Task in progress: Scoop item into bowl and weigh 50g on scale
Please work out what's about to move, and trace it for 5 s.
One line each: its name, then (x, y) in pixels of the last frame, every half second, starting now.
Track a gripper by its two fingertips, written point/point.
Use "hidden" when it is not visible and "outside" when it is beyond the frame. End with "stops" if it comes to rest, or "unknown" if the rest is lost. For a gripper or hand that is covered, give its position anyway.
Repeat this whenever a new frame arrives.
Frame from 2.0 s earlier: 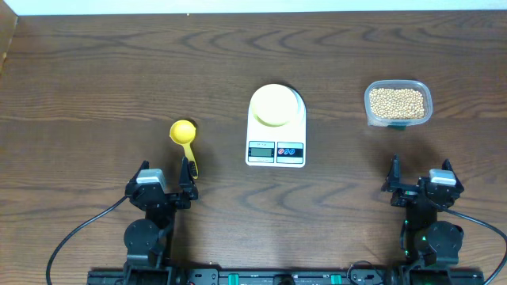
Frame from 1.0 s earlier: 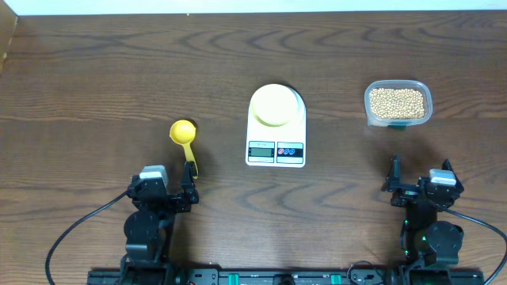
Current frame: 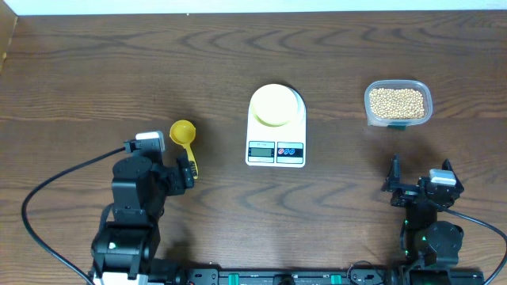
robot's left gripper: (147, 155)/(185, 152) (147, 154)/(185, 151) (148, 152)/(185, 148) (149, 153)/(186, 148) (147, 152)/(184, 147) (147, 152)/(184, 147) (142, 156)/(178, 149) (137, 154)/(173, 144) stops

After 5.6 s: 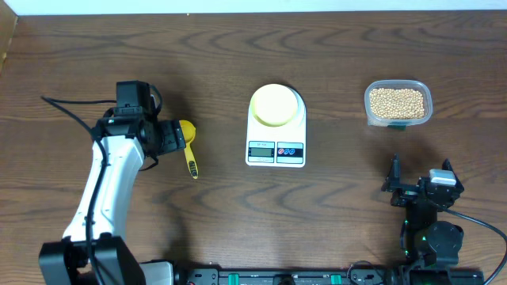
robot's left gripper: (144, 147)/(177, 138) (145, 136)/(178, 128) (151, 139)/(182, 131) (147, 142)/(178, 133) (146, 138)/(177, 129) (146, 135)/(177, 127) (148, 137)/(178, 130) (149, 139)/(179, 132) (149, 138)/(179, 131) (150, 141)/(180, 134) (151, 142)/(181, 136)

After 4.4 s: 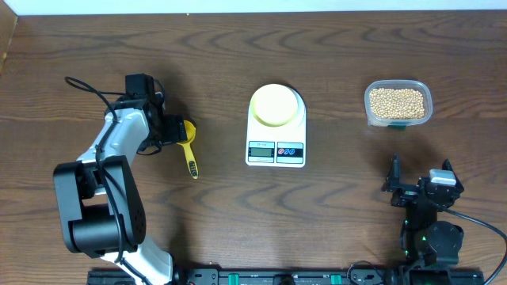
robot's left gripper: (150, 141)/(180, 134) (151, 142)/(181, 136) (153, 142)/(179, 136) (160, 140)/(172, 138) (163, 140)/(169, 138) stops

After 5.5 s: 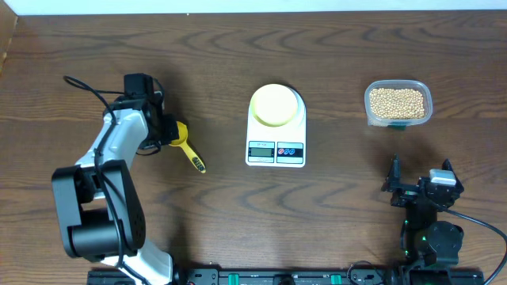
yellow measuring scoop: (183, 142) (181, 134) (175, 121) (173, 119) (173, 120) (173, 120) (175, 120) (177, 119) (178, 119) (178, 118) (180, 113)
robot's left gripper: (164, 137)/(165, 136) (160, 131)/(161, 130) (151, 121)/(152, 120) (152, 127)/(153, 126) (152, 130)/(153, 129) (153, 132)/(153, 131) (157, 131)/(158, 130) (160, 131)/(160, 130) (161, 130)/(161, 129) (161, 129)/(161, 128) (165, 126)/(165, 124)
robot's right gripper: (395, 156)/(442, 161) (396, 156)/(442, 161) (395, 156)/(442, 161) (395, 156)/(442, 161) (396, 156)/(443, 161) (397, 157)/(444, 161) (383, 153)/(428, 151) (391, 149)/(434, 146) (371, 131)/(409, 126) (356, 121)/(390, 113) (370, 100)/(389, 115)

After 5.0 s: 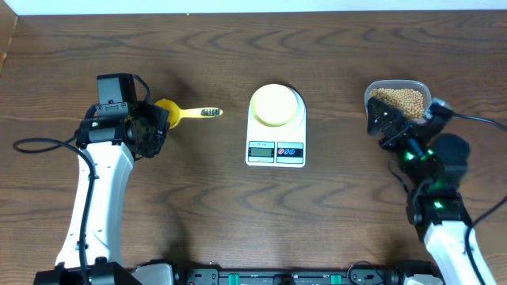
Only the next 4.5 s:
yellow measuring scoop: (180, 113) (193, 109) (196, 108) (198, 105) (210, 100) (221, 95) (232, 94) (237, 93) (238, 90) (246, 89)
robot's left gripper: (165, 126)/(165, 124) (180, 122)/(181, 121) (182, 123)/(183, 121) (186, 119)/(186, 118) (206, 106)/(206, 104) (207, 106)/(207, 104) (220, 106)/(221, 104) (224, 105)/(224, 103) (226, 105)/(226, 104) (234, 99)/(234, 98)
robot's right gripper: (370, 100)/(389, 115) (352, 93)/(356, 114) (347, 89)/(350, 105) (339, 84)/(345, 98) (332, 83)/(341, 95) (303, 80)/(315, 90) (288, 79)/(302, 87) (274, 83)/(289, 86) stops

